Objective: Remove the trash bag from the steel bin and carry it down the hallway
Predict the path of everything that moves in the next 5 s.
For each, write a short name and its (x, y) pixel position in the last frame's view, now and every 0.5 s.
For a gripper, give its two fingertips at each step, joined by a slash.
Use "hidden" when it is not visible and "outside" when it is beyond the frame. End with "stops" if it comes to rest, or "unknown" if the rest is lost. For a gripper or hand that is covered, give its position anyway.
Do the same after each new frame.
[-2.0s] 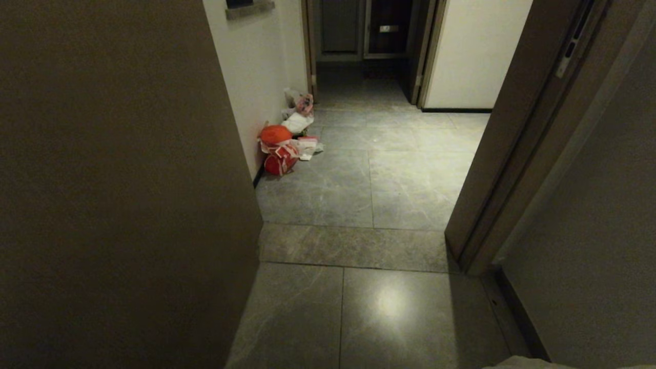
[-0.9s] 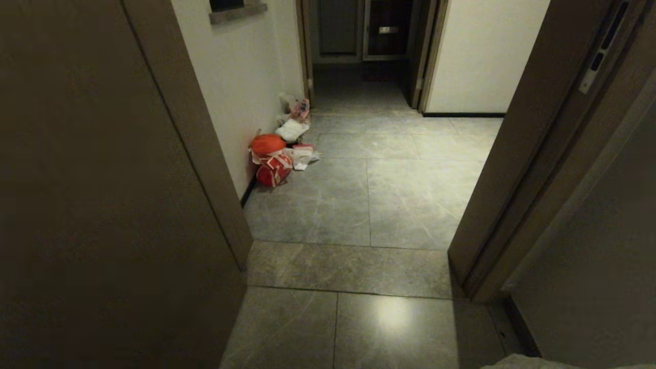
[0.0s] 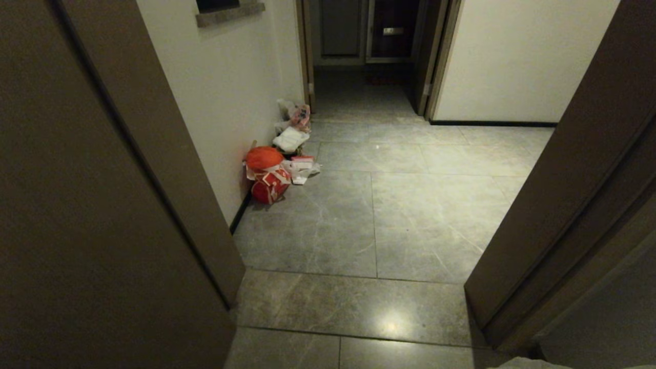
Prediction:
translucent white plastic trash bag: (533, 365) (533, 365) (533, 366) (537, 362) (525, 365) hidden hidden hidden hidden hidden (519, 367)

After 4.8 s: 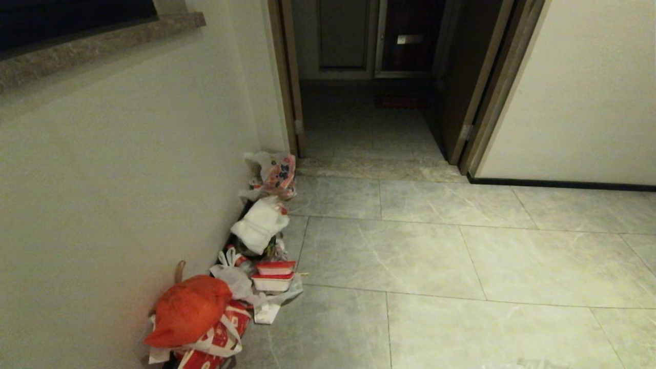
translucent white plastic trash bag: (518, 367) (520, 367) (522, 366) (523, 366) (528, 362) (518, 365) (536, 366) (526, 363) stops

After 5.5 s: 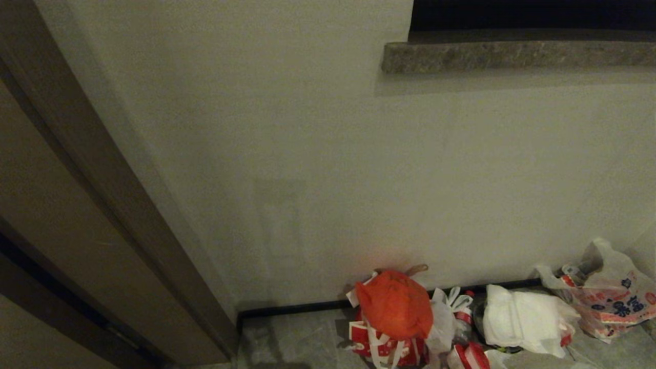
translucent white plastic trash bag: (528, 362) (533, 361) (533, 361) (534, 361) (542, 358) (552, 353) (570, 340) (571, 311) (536, 306) (489, 351) (427, 361)
robot's right gripper: outside outside outside outside outside outside outside (641, 259)/(642, 258) (598, 340)/(599, 339) (585, 362)/(593, 332) (572, 360)/(590, 308)

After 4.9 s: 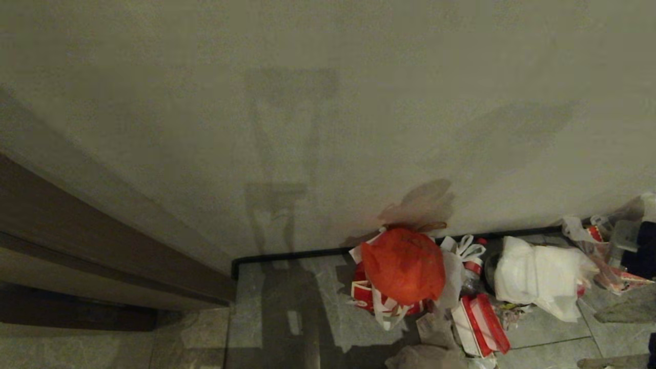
robot's right gripper: (574, 362)/(589, 314) (580, 320)/(613, 284) outside outside outside outside outside stops

